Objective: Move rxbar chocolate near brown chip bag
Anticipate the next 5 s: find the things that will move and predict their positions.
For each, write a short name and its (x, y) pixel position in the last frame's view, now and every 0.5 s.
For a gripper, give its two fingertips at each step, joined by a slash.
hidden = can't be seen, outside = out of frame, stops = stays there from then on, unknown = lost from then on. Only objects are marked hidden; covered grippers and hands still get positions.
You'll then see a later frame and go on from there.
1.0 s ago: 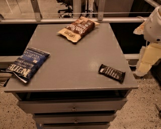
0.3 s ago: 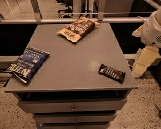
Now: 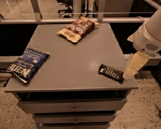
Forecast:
black RXBAR chocolate bar: (112, 73) (112, 73) (112, 73) (112, 73) (112, 73) (112, 72) (112, 72) (117, 60) (119, 52) (114, 50) (103, 45)
robot gripper with yellow fingers: (127, 77)/(129, 39) (120, 79)/(124, 43) (116, 81)/(121, 48) (114, 84)/(118, 54) (112, 82)/(116, 60) (111, 78)/(113, 67) (111, 76)/(113, 69) (116, 63)/(118, 56) (118, 55)/(119, 48) (113, 53)/(115, 46) (102, 48)/(104, 42)

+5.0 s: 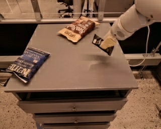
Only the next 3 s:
black RXBAR chocolate bar: (103, 45) (92, 40) (88, 41) (87, 42) (89, 42) stops
robot gripper with yellow fingers: (102, 48)/(104, 42) (91, 43)/(93, 37) (87, 43)/(89, 38) (85, 44)/(88, 37) (84, 45)/(88, 34) (83, 48)/(90, 28) (86, 48)/(93, 27)

